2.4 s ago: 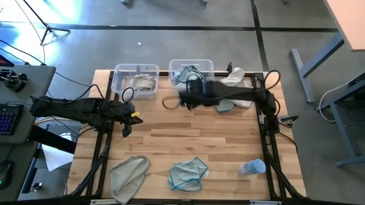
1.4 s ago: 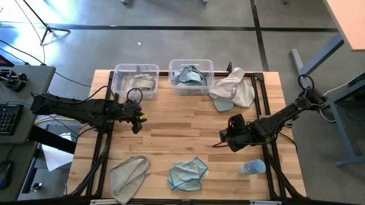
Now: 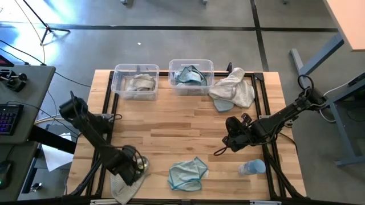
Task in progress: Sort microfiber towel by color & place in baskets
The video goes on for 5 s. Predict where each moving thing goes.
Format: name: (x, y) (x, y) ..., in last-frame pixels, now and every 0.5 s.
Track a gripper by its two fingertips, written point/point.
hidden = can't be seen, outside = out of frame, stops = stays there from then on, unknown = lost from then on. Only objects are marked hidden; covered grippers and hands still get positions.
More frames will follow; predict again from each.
gray microfiber towel: (128, 178) (129, 178) (133, 168) (140, 127) (142, 99) (141, 88) (140, 78) (138, 80) stops
robot's left gripper: (127, 165)/(132, 167) (131, 169)/(135, 171) (132, 160)/(133, 160) (140, 122)/(140, 122) (127, 66)/(127, 66) (127, 50)/(127, 50) (140, 73)/(140, 73) (135, 81)/(137, 81) (134, 77)/(137, 78) (147, 79)/(149, 80) (160, 116)/(160, 116)
robot's right gripper: (227, 127)/(227, 127) (226, 127)/(226, 127) (224, 128)/(225, 128) (224, 128)/(224, 128) (222, 126)/(222, 126) (220, 118)/(220, 118) (218, 115)/(218, 115) (218, 113)/(218, 113) (218, 113)/(218, 113) (218, 116)/(218, 116) (211, 118)/(211, 118)

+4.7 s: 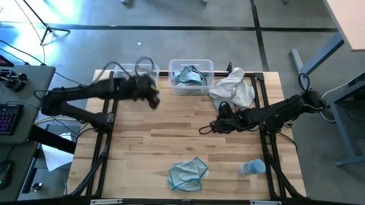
blue microfiber towel: (187, 175) (187, 175) (187, 175) (187, 175) (187, 175) (186, 176) (186, 154) (185, 130) (185, 81) (191, 70) (190, 74)
robot's left gripper: (158, 91)/(158, 91) (158, 126)/(158, 126) (149, 131)/(149, 131) (142, 130)/(142, 130) (141, 131)/(141, 131) (141, 132)/(141, 132) (141, 132)/(141, 132) (143, 127)/(143, 127) (144, 117)/(144, 117) (144, 108)/(144, 108) (142, 103)/(142, 103)
robot's right gripper: (217, 116)/(217, 116) (206, 119)/(206, 119) (193, 126)/(193, 126) (192, 149)/(192, 149) (190, 167)/(198, 164) (185, 175)/(196, 171) (190, 163)/(191, 162) (191, 127)/(191, 127) (194, 80)/(194, 80) (195, 59)/(196, 59) (189, 75)/(190, 74)

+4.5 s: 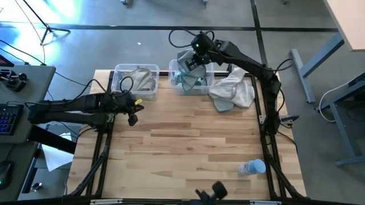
blue microfiber towel: (191, 70) (190, 74) (189, 79) stops
gray microfiber towel: (234, 89) (234, 89) (234, 89) (234, 89) (234, 89) (234, 89) (234, 90) (234, 90) (234, 90) (233, 92) (222, 91)
robot's left gripper: (144, 108)/(144, 108) (142, 103)/(142, 103) (141, 100)/(141, 100) stops
robot's right gripper: (195, 59)/(196, 59) (189, 75)/(190, 74) (188, 80)/(192, 78) (191, 71)/(195, 67) (202, 70)/(202, 69) (204, 72)/(204, 72) (229, 77)/(229, 77) (233, 91)/(239, 90) (227, 93)/(234, 93) (237, 85)/(237, 85) (233, 81)/(233, 81)

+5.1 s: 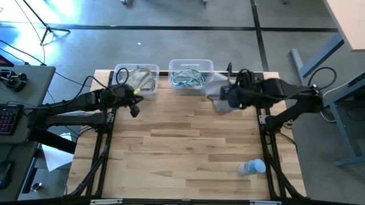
gray microfiber towel: (219, 91) (189, 111) (173, 114) (170, 115) (171, 117) (161, 104) (144, 81) (134, 74) (135, 78) stops
robot's left gripper: (143, 97)/(143, 98) (149, 102)/(150, 109) (160, 108)/(159, 118) (174, 104)/(176, 114) (181, 108)/(182, 112) (175, 100)/(175, 100) (152, 73)/(152, 74) (136, 63)/(137, 64) (141, 71)/(141, 72) (142, 82)/(143, 83) (142, 82)/(145, 83)
robot's right gripper: (230, 85)/(230, 85) (199, 112)/(199, 112) (171, 108)/(171, 108) (166, 109)/(166, 109) (178, 107)/(178, 107) (187, 105)/(188, 102) (196, 106)/(201, 101) (199, 114)/(204, 110) (197, 116)/(203, 112) (195, 115)/(201, 112) (194, 115)/(200, 112)

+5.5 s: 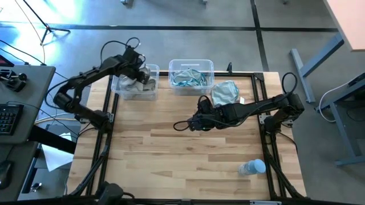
robot's left gripper: (140, 76)/(144, 78) (134, 68)/(138, 71) (128, 66)/(133, 69) (133, 76)/(137, 78) (133, 71)/(139, 75) (127, 69)/(135, 72) (125, 71)/(134, 74) (133, 75)/(138, 78) (147, 93)/(147, 93) (147, 102)/(147, 102) (147, 102)/(147, 102)
robot's right gripper: (194, 115)/(200, 112) (194, 115)/(200, 112) (193, 115)/(199, 112) (191, 115)/(197, 112) (192, 115)/(197, 112) (196, 108)/(202, 105) (199, 98)/(204, 94) (202, 99)/(207, 95) (223, 98)/(228, 95) (233, 108)/(236, 108) (228, 102)/(234, 101)

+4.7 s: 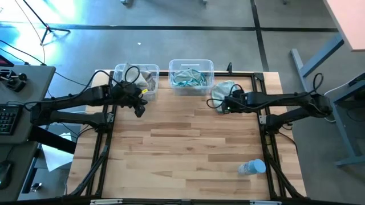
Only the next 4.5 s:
blue microfiber towel: (225, 96) (225, 96) (226, 102) (227, 110) (223, 110) (211, 97) (198, 83) (189, 74) stops
robot's right gripper: (233, 106)/(236, 106) (228, 98)/(236, 97) (226, 96)/(235, 95) (228, 107)/(229, 107) (228, 111)/(228, 111) (210, 83)/(211, 83) (195, 65)/(196, 65) (191, 75)/(193, 75) (188, 70)/(196, 69) (200, 81)/(206, 79)

